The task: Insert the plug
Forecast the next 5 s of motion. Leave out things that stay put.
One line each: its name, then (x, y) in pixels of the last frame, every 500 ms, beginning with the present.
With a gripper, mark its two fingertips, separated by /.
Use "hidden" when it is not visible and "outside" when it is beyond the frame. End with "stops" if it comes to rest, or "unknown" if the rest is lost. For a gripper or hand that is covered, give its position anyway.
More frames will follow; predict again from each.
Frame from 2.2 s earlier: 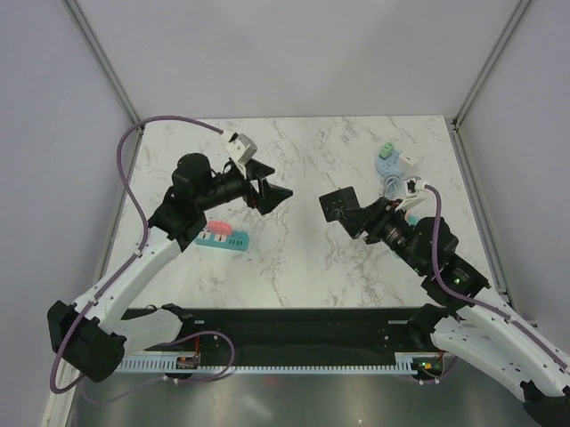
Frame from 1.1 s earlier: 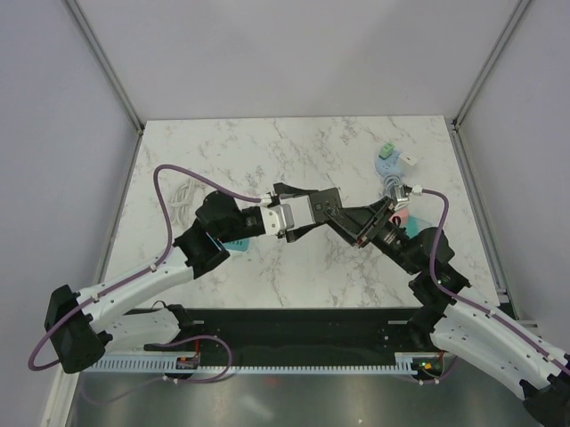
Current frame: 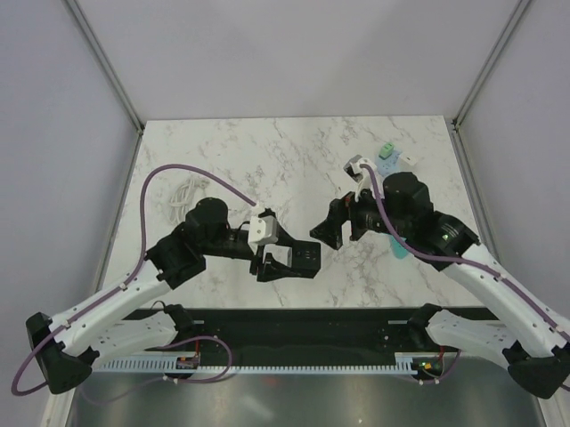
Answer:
black cube plug adapter: (305, 259) (295, 272) (298, 272) (304, 270) (330, 247) hidden (400, 232) (402, 235) stops
robot's left gripper: (301, 247)/(300, 273) (293, 261)/(289, 284) (294, 264)/(290, 285) (294, 259)/(291, 282) (279, 222)/(295, 248) (260, 208)/(284, 227) (252, 211)/(278, 229) (249, 210)/(275, 227) stops
robot's right gripper: (311, 232)/(332, 214) (315, 261)/(318, 228) (296, 284)/(297, 253) (294, 280)/(296, 258) (314, 252)/(333, 242) (370, 225)/(388, 241) (396, 217)/(406, 238) (400, 224)/(410, 244) (401, 226)/(410, 245) (402, 225)/(411, 244) (404, 229)/(414, 248)

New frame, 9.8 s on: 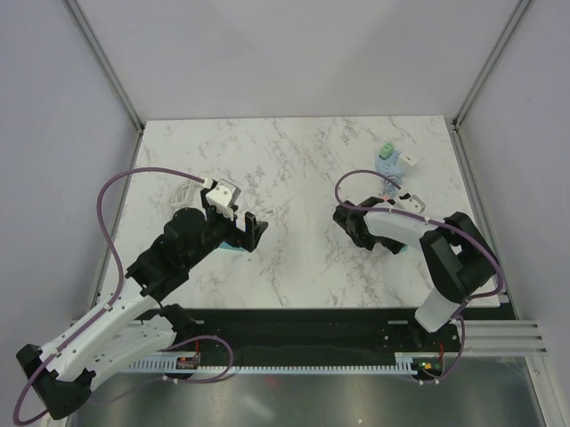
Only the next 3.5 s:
black cube plug adapter: (395, 238) (397, 238) (398, 240) (399, 234) (400, 231) stops
robot's right gripper: (396, 226)/(410, 241) (399, 224)/(413, 240) (393, 223)/(409, 243) (388, 213)/(408, 237) (403, 220)/(404, 221) (404, 219)/(405, 220) (369, 192)/(399, 205) (368, 191)/(398, 195)

